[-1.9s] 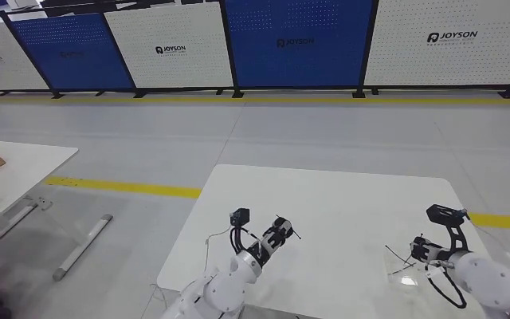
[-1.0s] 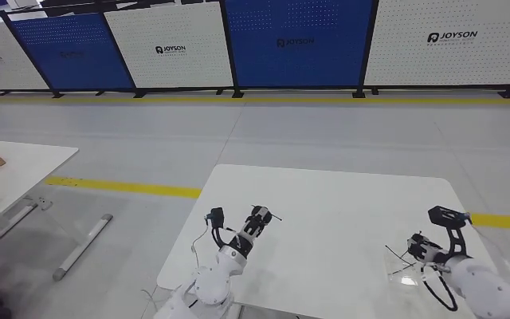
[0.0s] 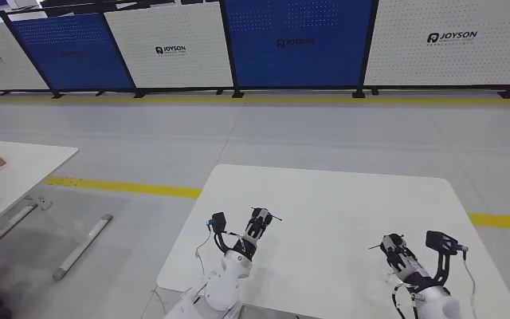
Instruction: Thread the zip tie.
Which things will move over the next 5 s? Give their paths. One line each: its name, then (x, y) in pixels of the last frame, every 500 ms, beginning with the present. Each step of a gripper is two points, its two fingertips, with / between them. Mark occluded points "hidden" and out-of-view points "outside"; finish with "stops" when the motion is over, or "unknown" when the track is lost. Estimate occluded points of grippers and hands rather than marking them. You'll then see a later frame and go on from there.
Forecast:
black zip tie: (266, 213) (266, 213) (266, 213) (268, 214) (272, 216) (277, 220) (283, 226) (292, 234) (295, 234) stops
black zip tie: (386, 242) (380, 237) (374, 233) (364, 226) (347, 214) (342, 213) (345, 219) (347, 224) (343, 227) (335, 230) (330, 230)
robot's left gripper: (266, 207)/(266, 207) (266, 207)/(266, 207) (266, 207)/(266, 207) (266, 207)/(266, 207) (266, 207)/(266, 207) (286, 222)/(287, 222) (286, 222)/(286, 222) (296, 229)/(296, 228) (296, 228)/(297, 228) stops
robot's right gripper: (384, 236)/(384, 236) (382, 226)/(382, 226) (368, 223)/(369, 223) (370, 220)/(371, 220) (339, 202)/(339, 202) (339, 202)/(340, 202) (346, 216)/(346, 216) (345, 217)/(345, 217) (340, 221)/(341, 221) (332, 223)/(333, 223) (327, 223)/(327, 223)

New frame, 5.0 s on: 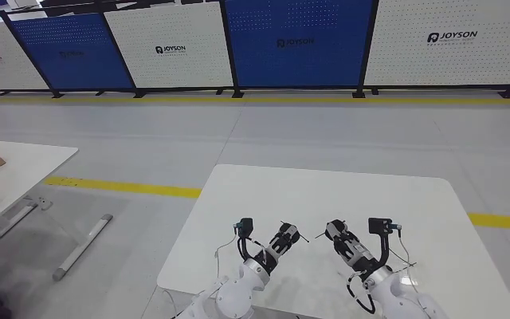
black zip tie: (330, 230) (334, 234) (338, 238) (342, 242) (341, 243) (339, 243) (338, 242) (332, 236) (333, 235) (326, 232) (325, 231)
robot's right gripper: (327, 223)/(327, 223) (327, 223)/(327, 223) (340, 229)/(340, 229) (339, 235)/(340, 235) (339, 234)/(339, 234) (337, 236)/(337, 236) (337, 236)/(337, 236) (331, 229)/(331, 229) (331, 228)/(331, 228) (324, 226)/(325, 226) (327, 224)/(327, 224)

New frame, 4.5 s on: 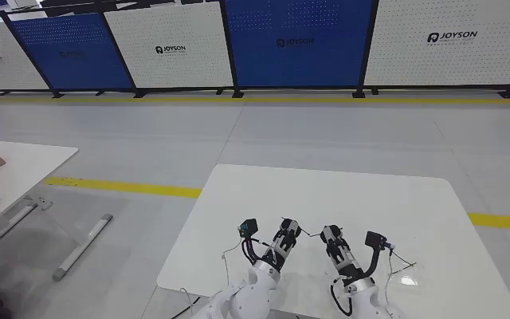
black zip tie: (326, 232) (325, 231) (324, 230) (323, 229) (323, 229) (323, 230) (323, 230) (323, 230) (330, 230) (335, 230) (336, 234)
robot's right gripper: (324, 226)/(325, 226) (327, 224)/(327, 224) (326, 223)/(326, 223) (322, 223)/(322, 223) (321, 224)/(322, 224) (321, 224)/(322, 224) (321, 224)/(322, 224) (321, 224)/(322, 224) (327, 222)/(327, 222) (331, 223)/(331, 223) (335, 231)/(335, 231)

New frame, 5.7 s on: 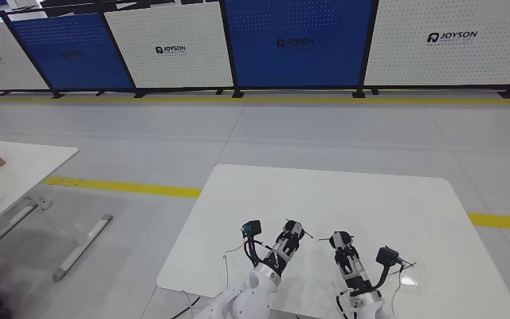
black zip tie: (336, 238) (340, 245) (344, 252) (347, 254) (351, 248) (350, 243) (345, 239) (342, 238) (339, 236) stops
robot's right gripper: (335, 231)/(335, 231) (338, 234)/(338, 234) (344, 245)/(344, 245) (344, 248)/(344, 248) (347, 242)/(348, 242) (352, 238)/(353, 238) (343, 232)/(344, 232) (341, 229)/(341, 229) (337, 230)/(338, 230) stops

